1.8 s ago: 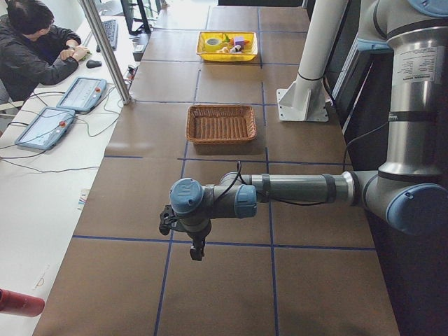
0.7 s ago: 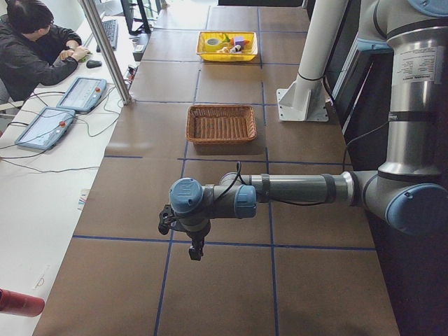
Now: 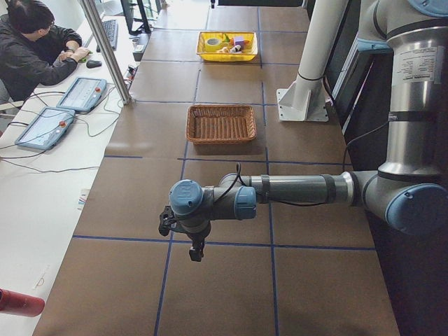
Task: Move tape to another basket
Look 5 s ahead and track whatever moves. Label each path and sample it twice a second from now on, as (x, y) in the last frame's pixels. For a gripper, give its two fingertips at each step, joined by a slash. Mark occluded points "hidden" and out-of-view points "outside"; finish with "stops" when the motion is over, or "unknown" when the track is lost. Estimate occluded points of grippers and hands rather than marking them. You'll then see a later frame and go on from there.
yellow tape roll: (213, 45) (213, 45) (213, 45) (213, 45) (213, 45) (213, 45) (213, 45) (207, 32) (200, 21) (205, 28) (210, 35)
robot's left gripper: (201, 255)/(207, 229) (202, 256)/(207, 230) (202, 257)/(207, 231) (202, 257)/(207, 232) (203, 258)/(208, 232) (203, 258)/(208, 233) (202, 258)/(208, 232) (200, 255)/(206, 230) (190, 247)/(197, 222) (183, 214)/(191, 193) (193, 162)/(197, 143)
robot's right gripper: (213, 7)/(214, 3) (212, 20)/(213, 14) (212, 33)/(213, 28) (212, 41)/(213, 35) (213, 44)/(214, 38) (214, 45)/(215, 40) (215, 44)/(215, 43) (209, 33)/(209, 32) (202, 22)/(202, 22) (204, 24)/(204, 24) (209, 33)/(210, 34)

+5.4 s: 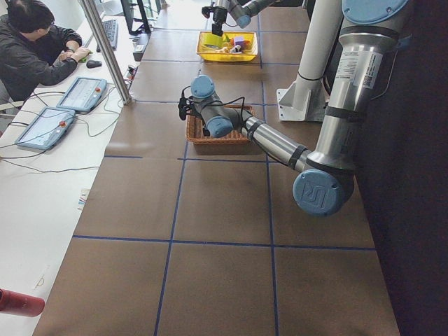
yellow tape roll: (214, 41) (222, 46) (233, 45) (243, 45) (248, 46) (251, 46) (252, 47) (252, 47) (248, 48) (239, 57) (231, 74)
robot's left gripper: (208, 133)/(208, 115) (221, 104)/(218, 85) (234, 78)/(228, 59) (240, 51)/(231, 34) (243, 49)/(233, 34) (247, 48)/(238, 32) (249, 47)/(240, 33) (244, 39)/(244, 39) (241, 39)/(241, 39) (229, 45)/(229, 45) (223, 63)/(223, 63)
robot's right gripper: (214, 46)/(215, 47) (225, 53)/(226, 55) (234, 55)/(234, 57) (240, 55)/(241, 58) (247, 55)/(248, 58) (250, 57)/(251, 60) (250, 57)/(251, 60) (248, 51)/(251, 62) (248, 49)/(251, 63) (243, 51)/(247, 64) (224, 53)/(228, 62)

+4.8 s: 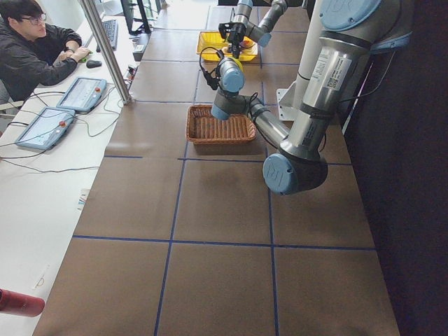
yellow tape roll: (232, 69) (227, 84) (222, 99) (220, 111) (222, 120) (223, 123) stops
robot's left gripper: (224, 57)/(224, 57) (221, 73)/(221, 73) (218, 92)/(218, 92) (217, 107)/(217, 107) (222, 115)/(222, 115) (225, 118)/(225, 117) (226, 115)/(226, 115) (224, 117)/(225, 109) (219, 113)/(223, 100) (204, 126)/(209, 111) (193, 158)/(200, 140)
robot's right gripper: (231, 52)/(235, 63) (212, 54)/(215, 59) (203, 50)/(206, 47) (204, 36)/(205, 30) (203, 26)/(204, 19) (204, 25)/(204, 18) (205, 25)/(205, 18) (206, 24)/(206, 18) (212, 14)/(210, 8) (223, 5)/outside (227, 4)/outside

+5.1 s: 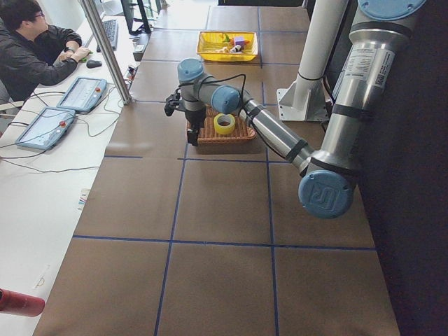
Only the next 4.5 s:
robot's left gripper: (193, 167)/(199, 148) (193, 205)/(199, 183) (193, 234)/(198, 209) (200, 250)/(203, 224) (201, 254)/(204, 228) (199, 252)/(202, 226) stops

